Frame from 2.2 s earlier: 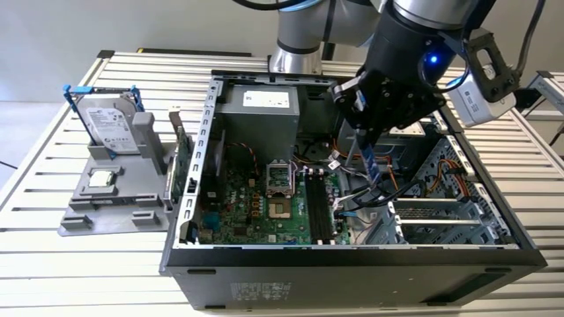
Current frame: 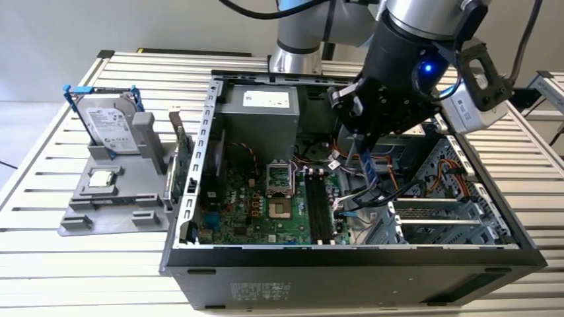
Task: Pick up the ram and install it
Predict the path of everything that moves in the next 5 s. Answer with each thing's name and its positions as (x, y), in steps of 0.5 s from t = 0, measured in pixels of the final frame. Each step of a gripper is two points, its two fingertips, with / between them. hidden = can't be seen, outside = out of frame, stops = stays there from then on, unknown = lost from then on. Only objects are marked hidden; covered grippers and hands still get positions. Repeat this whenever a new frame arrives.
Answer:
blue RAM stick: (363, 151) (363, 152) (362, 152) (362, 153) (361, 154) (360, 155) (360, 157) (359, 159) stops
gripper: (363, 149)/(363, 149) (362, 150)/(362, 150) (362, 150)/(362, 150) (361, 151)/(361, 151) (361, 152)/(361, 152) (360, 153)/(360, 153) (360, 155)/(360, 155) (359, 156)/(359, 156) stops

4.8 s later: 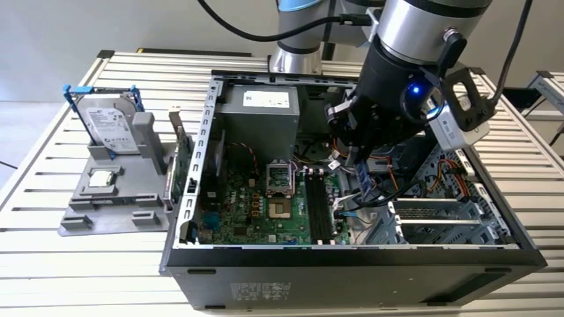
blue RAM stick: (358, 161) (358, 162) (357, 162) (357, 163) (357, 164) (356, 165) (354, 167) (353, 168) stops
gripper: (358, 159)/(358, 159) (358, 160)/(358, 160) (358, 160)/(358, 160) (357, 161)/(357, 161) (357, 162)/(357, 162) (356, 163)/(356, 163) (354, 165)/(354, 165) (354, 166)/(354, 166) stops

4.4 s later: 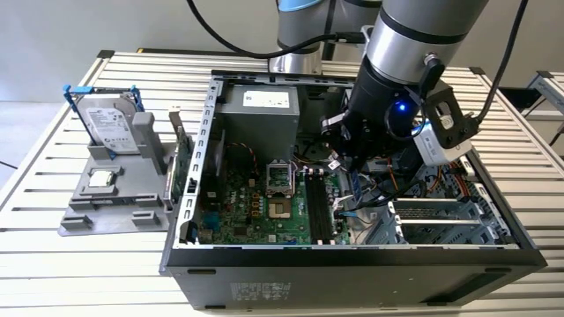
blue RAM stick: (352, 170) (351, 171) (351, 172) (350, 172) (350, 173) (350, 173) (350, 174) (348, 176) (347, 178) stops
gripper: (353, 168)/(353, 168) (353, 169)/(353, 169) (352, 170)/(352, 170) (352, 170)/(352, 170) (352, 171)/(352, 171) (352, 171)/(352, 171) (351, 172)/(351, 172) (350, 174)/(350, 174) (349, 176)/(349, 176) stops

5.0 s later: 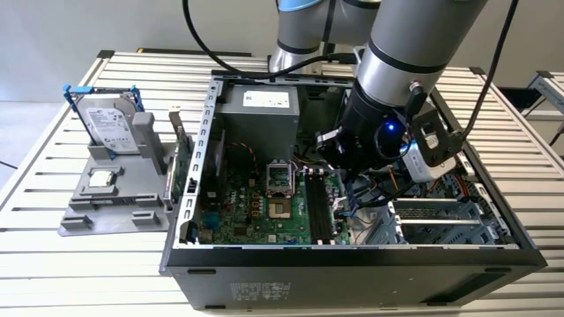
blue RAM stick: (346, 181) (345, 183) (344, 185) (343, 187) (341, 189) (340, 191) (339, 193) (337, 195) (336, 197) stops
gripper: (348, 179)/(348, 179) (346, 180)/(346, 180) (345, 182)/(345, 182) (344, 184)/(344, 184) (343, 187)/(343, 187) (342, 188)/(342, 188) (340, 189)/(340, 189) (339, 191)/(339, 191) stops

